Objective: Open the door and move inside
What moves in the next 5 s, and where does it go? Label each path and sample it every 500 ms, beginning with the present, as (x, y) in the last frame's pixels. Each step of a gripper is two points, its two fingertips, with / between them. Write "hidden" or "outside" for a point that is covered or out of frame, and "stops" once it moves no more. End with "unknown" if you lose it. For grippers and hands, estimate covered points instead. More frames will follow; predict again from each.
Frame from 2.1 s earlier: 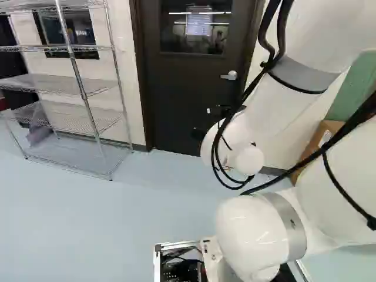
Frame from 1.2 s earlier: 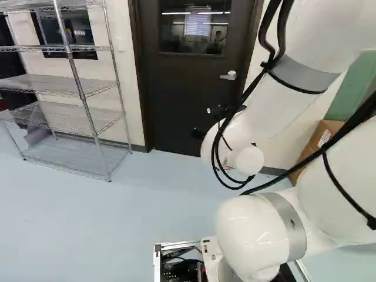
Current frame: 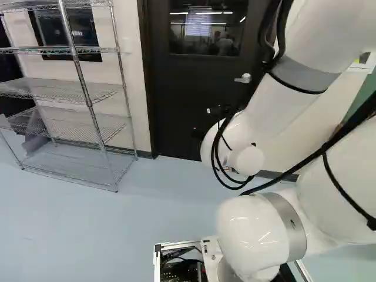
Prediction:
dark door with window: (203, 76) (210, 78) (200, 80) (187, 82) (166, 86) (149, 90) (145, 91) stops
robot's right gripper: (195, 128)/(220, 127) (195, 128)/(220, 127) (195, 128)/(220, 127) (195, 128)/(220, 127) (195, 128)/(220, 127) (195, 128)/(220, 127) (195, 128)/(220, 126) (194, 125)/(219, 124) (193, 116)/(218, 115) (193, 108)/(217, 107) (192, 99)/(217, 98)

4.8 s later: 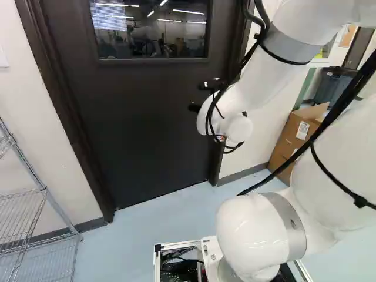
robot's right gripper: (193, 102)/(217, 102) (192, 94)/(216, 93) (190, 85)/(214, 85) (188, 79)/(211, 75) (186, 78)/(208, 73) (186, 83)/(207, 78) (187, 89)/(207, 84) (187, 95)/(207, 90) (186, 101)/(206, 96) (186, 106)/(205, 102) (188, 107)/(208, 103)

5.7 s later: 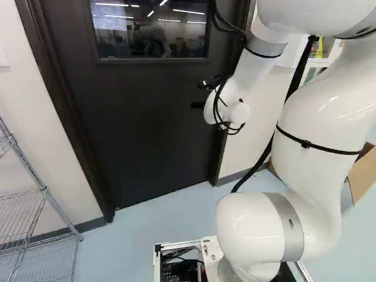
robot's right gripper: (193, 100)/(214, 96) (193, 94)/(215, 90) (194, 88)/(215, 83) (191, 83)/(213, 78) (190, 82)/(211, 77) (189, 82)/(210, 77) (189, 87)/(209, 83) (188, 93)/(208, 89) (187, 98)/(206, 93) (183, 100)/(201, 96) (178, 102)/(195, 97)

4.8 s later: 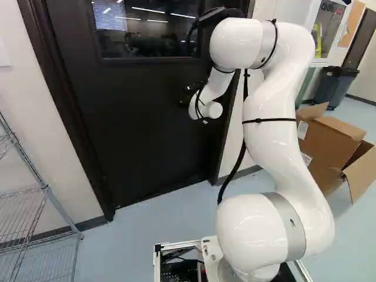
dark door with window: (143, 89) (137, 86) (132, 85) stops
robot's right gripper: (180, 102)/(197, 98) (175, 101)/(191, 96) (169, 99)/(185, 94) (163, 99)/(178, 93) (168, 99)/(183, 94) (174, 100)/(190, 95) (177, 102)/(193, 97) (180, 104)/(198, 100) (184, 107)/(202, 103) (190, 109)/(209, 106) (199, 110)/(219, 109)

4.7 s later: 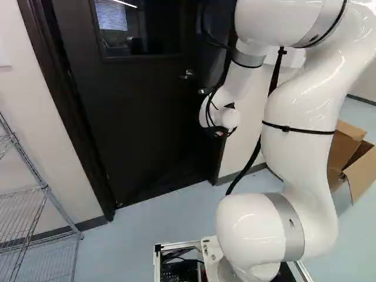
dark door with window: (134, 85) (134, 85) (134, 85) (134, 85) (134, 85) (140, 84) (142, 85) (139, 86) (144, 89) (149, 94) (152, 99)
robot's right gripper: (194, 109)/(214, 107) (202, 111)/(223, 110) (208, 114)/(230, 113) (214, 118)/(238, 118) stops

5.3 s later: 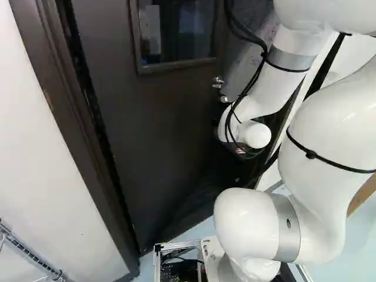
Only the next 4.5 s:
robot's right gripper: (215, 118)/(239, 118) (215, 118)/(239, 118) (213, 118)/(236, 117) (208, 116)/(230, 115) (202, 115)/(224, 113) (197, 114)/(218, 112) (192, 114)/(213, 111) (186, 114)/(207, 111) (180, 115)/(200, 110) (173, 116)/(193, 109)

